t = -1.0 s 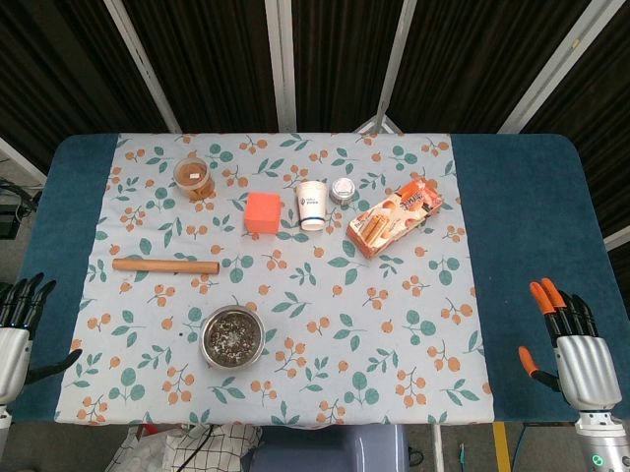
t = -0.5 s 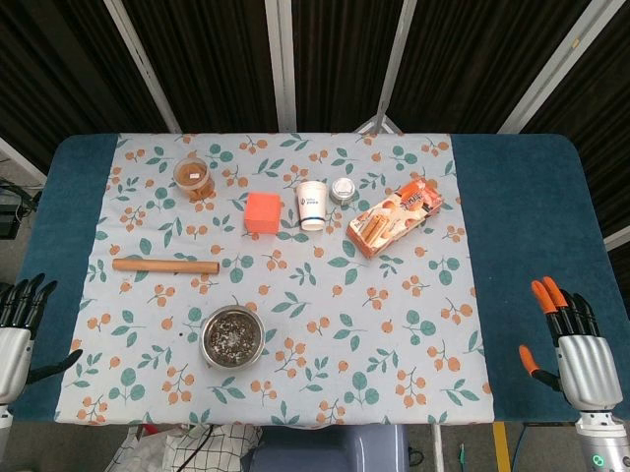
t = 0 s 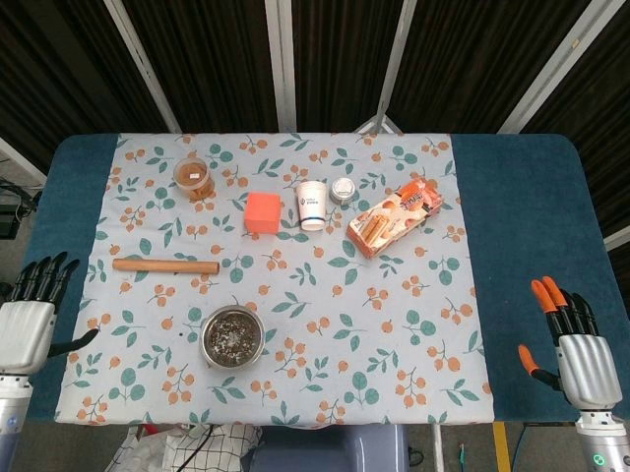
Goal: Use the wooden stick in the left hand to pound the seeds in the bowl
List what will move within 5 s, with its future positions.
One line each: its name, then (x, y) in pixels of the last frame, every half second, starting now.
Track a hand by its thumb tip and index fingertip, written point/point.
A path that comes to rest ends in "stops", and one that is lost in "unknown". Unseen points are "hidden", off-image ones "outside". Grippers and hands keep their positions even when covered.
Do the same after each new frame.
wooden stick: (165, 265) (165, 265) (165, 265) (165, 265) (165, 265) (165, 265) (169, 270) (200, 269) (229, 295) (240, 320) (238, 326)
left robot hand: (97, 329)/(79, 261) (150, 284)/(150, 246) (178, 278)/(178, 246) (198, 273)/(197, 246) (206, 276)/(205, 252) (213, 270)/(213, 256) (215, 266)/(214, 252) (237, 269)/(237, 254) (242, 301)/(248, 282) (238, 328)/(250, 313) (235, 329)/(246, 314)

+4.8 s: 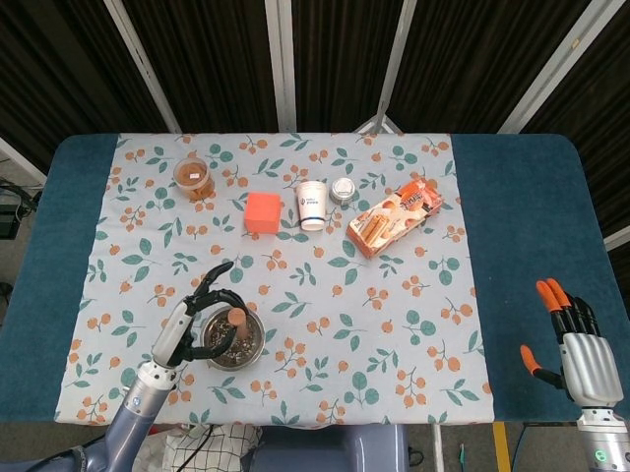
wooden stick: (239, 324) (237, 329) (238, 330) (239, 328) (237, 326) (235, 327) (233, 322) (218, 302) (177, 265) (158, 268) (162, 278)
left robot hand: (235, 327)/(247, 313) (234, 331)/(244, 317) (235, 333)/(245, 319) (237, 331)/(247, 317) (236, 328)/(245, 315) (233, 331)/(244, 318) (234, 325)/(245, 311) (228, 304)/(237, 288) (209, 264)/(213, 249) (201, 267)/(203, 252) (205, 277)/(207, 264)

